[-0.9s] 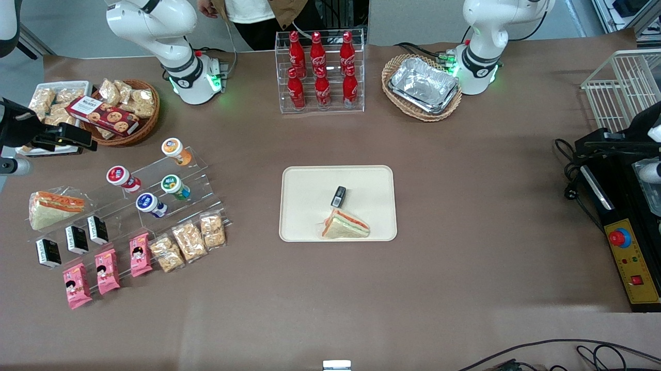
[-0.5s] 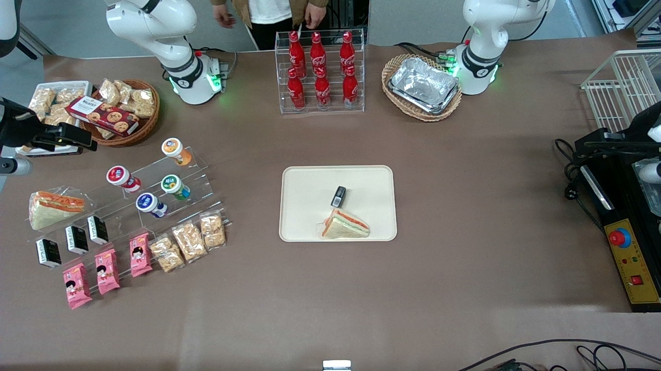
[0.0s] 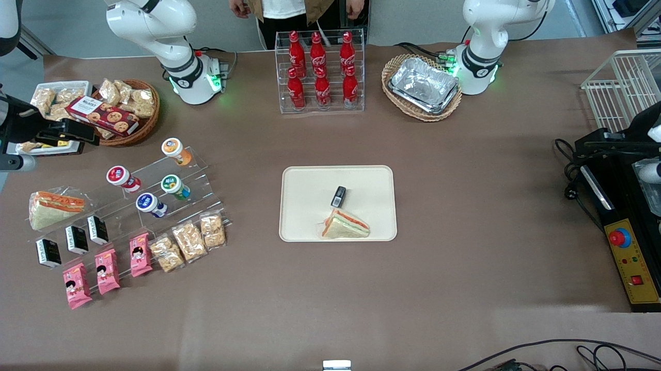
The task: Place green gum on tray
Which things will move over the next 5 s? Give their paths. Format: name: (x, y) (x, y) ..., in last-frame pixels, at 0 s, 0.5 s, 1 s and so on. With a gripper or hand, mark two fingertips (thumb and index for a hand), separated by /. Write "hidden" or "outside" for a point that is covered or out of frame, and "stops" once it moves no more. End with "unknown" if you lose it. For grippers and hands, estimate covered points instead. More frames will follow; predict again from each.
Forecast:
green gum bottle: (176, 187) (176, 187) (176, 187) (176, 187) (176, 187) (177, 188) (173, 185) (148, 164) (136, 148) (185, 138) (256, 146)
hand on the left: (246, 11)/(245, 18) (245, 10)/(243, 16) (239, 10)/(237, 16) (233, 10)/(231, 16) outside outside outside outside outside outside outside
hand on the right: (348, 12)/(351, 19) (322, 9)/(325, 15) (315, 9)/(319, 15) (308, 9)/(312, 15) outside outside outside outside outside outside outside
gripper: (60, 142)/(97, 141) (92, 141)/(127, 138) (129, 161)/(160, 158) (147, 178)/(175, 176) (154, 187)/(182, 185) (165, 187)/(182, 185) (163, 184)/(180, 183) (130, 162)/(151, 159) (105, 140)/(128, 136) (170, 128)/(193, 126) (248, 136)/(269, 137)

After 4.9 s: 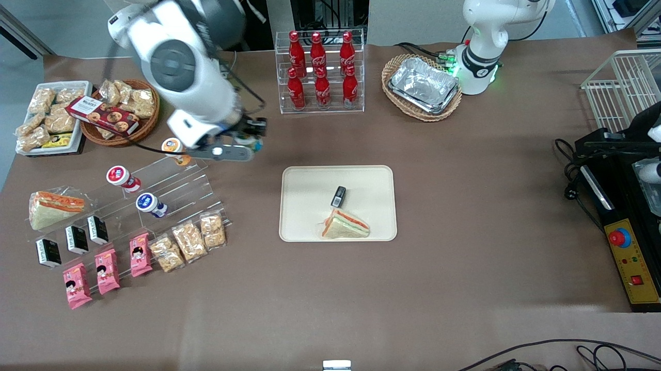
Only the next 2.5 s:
green gum bottle: (248, 142) (293, 164) (295, 178) stops
gripper: (237, 134)/(258, 135) (283, 157)/(301, 158) (287, 172)/(304, 173) (289, 176)/(305, 177) (283, 177)/(309, 179) (250, 175)/(280, 179)

